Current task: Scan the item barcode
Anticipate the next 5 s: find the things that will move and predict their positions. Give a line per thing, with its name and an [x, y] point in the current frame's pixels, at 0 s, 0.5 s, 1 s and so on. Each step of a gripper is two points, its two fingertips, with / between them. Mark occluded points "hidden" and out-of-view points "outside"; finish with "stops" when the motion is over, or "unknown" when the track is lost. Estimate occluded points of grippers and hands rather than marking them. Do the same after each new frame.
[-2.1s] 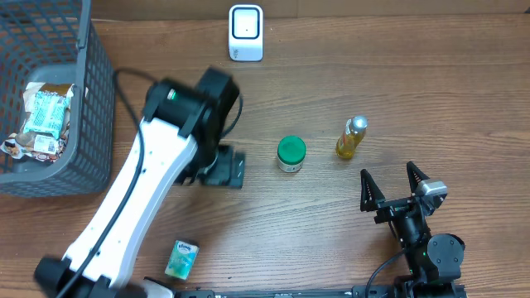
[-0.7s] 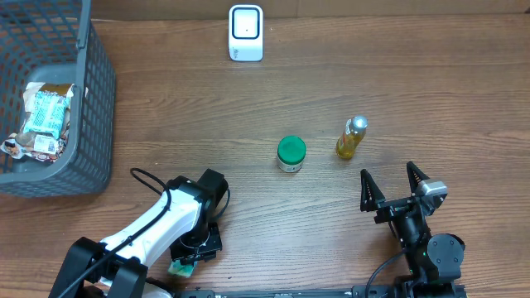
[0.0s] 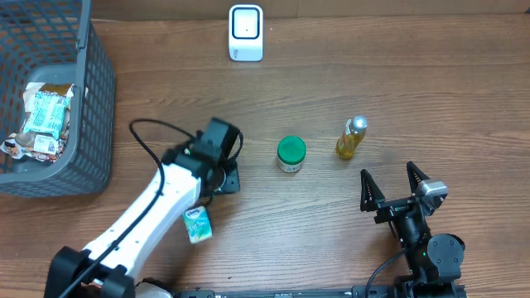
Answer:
small teal tissue pack: [197, 224] [197, 224] [197, 224] [198, 222] [205, 209] [212, 196] [218, 185] stops
robot's left gripper: [216, 185]/[227, 183] [196, 215]/[208, 213] [194, 227]/[206, 224] [199, 222]/[210, 219] [202, 222]/[210, 220] [222, 180]/[226, 179] [218, 172]/[226, 169] [203, 190]/[217, 186] [202, 189]/[214, 185] [203, 191]/[212, 188] [208, 192]/[209, 192]

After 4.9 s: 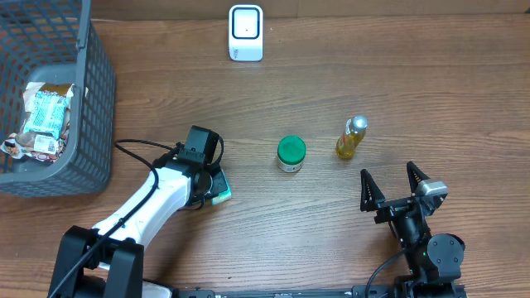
small teal tissue pack: [218, 185] [212, 175] [207, 175] [207, 175] [210, 175] hidden hidden hidden [221, 172] [247, 166] [265, 163]
robot's left gripper: [210, 190]/[210, 189] [198, 172]/[198, 172] [190, 178]/[190, 178] [201, 173]/[202, 174] [206, 175]/[208, 176] [207, 163]/[224, 169] [190, 170]/[223, 175] [195, 185]/[223, 188] [217, 180]/[226, 180] [247, 171]/[256, 170] [259, 171]/[274, 169]

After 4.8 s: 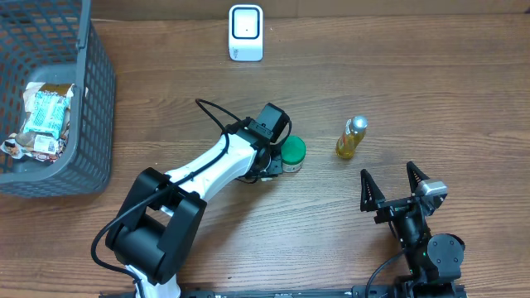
brown and white snack bag: [41, 122] [41, 122] [41, 122] [41, 122] [41, 122] [41, 122] [41, 122] [41, 122] [41, 120] [26, 84] [56, 56]
flat teal wrapped packet: [46, 114] [46, 114] [46, 114] [46, 114] [46, 114] [48, 115] [49, 115] [49, 115] [51, 114] [31, 80] [53, 54]
robot's left gripper: [259, 170]/[269, 169] [251, 174]/[277, 172] [247, 125]/[258, 125] [96, 29]/[124, 19] outside/[6, 41] [11, 110]/[53, 98] [30, 119]/[72, 112] [30, 129]/[72, 124] [43, 131]/[58, 129] [16, 77]/[31, 71] [39, 65]/[55, 56]

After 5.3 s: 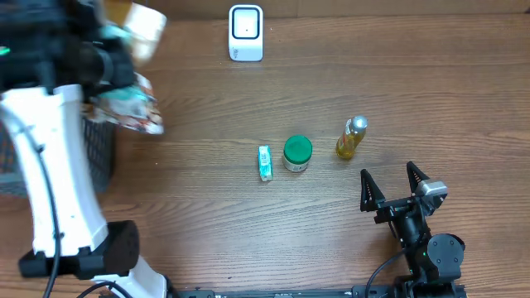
brown and white snack bag: [123, 66] [210, 128] [207, 158] [206, 160] [206, 161] [208, 165] [206, 167] [205, 168] stops
flat teal wrapped packet: [118, 62] [212, 126] [213, 155] [212, 156] [212, 156] [214, 160] [214, 163] stops
robot's left gripper: [119, 79]/[135, 75] [200, 130]/[212, 129] [196, 159]/[217, 157] [190, 161]/[220, 158] [200, 146]/[217, 144] [204, 159]/[216, 158] [198, 162]/[217, 160] [208, 153]/[212, 152] [203, 175]/[209, 175] [197, 175]/[216, 173] [191, 173]/[219, 170]

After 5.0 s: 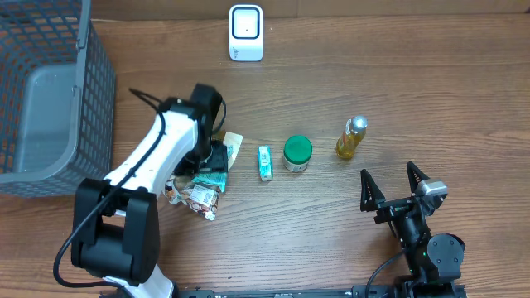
robot's left gripper: [191, 173]/[219, 170] [153, 123]/[195, 113] [137, 125]/[178, 112] stops
robot's right gripper: [366, 171]/[405, 163] [366, 171]/[405, 163] [366, 171]/[405, 163] [366, 171]/[405, 163] [366, 171]/[405, 163] [366, 171]/[406, 163] [366, 171]/[406, 163] [355, 179]/[392, 163] [374, 180]/[419, 159] [375, 162]/[420, 136] [356, 133]/[391, 87]

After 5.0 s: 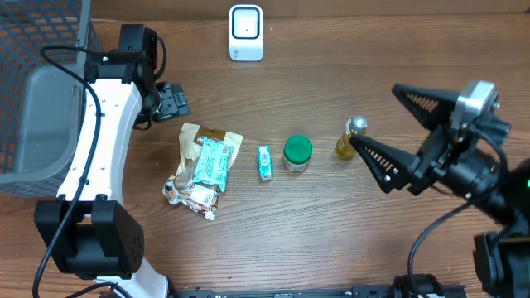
robot's right gripper: [356, 133]/[391, 87] [355, 97]/[384, 59] [379, 76]/[395, 58] [372, 78]/[386, 82] [350, 104]/[384, 113] [338, 115]/[379, 123] [335, 122]/[375, 129] [336, 123]/[376, 130] [334, 129]/[373, 135] [347, 132]/[361, 135] [355, 125]/[367, 128]

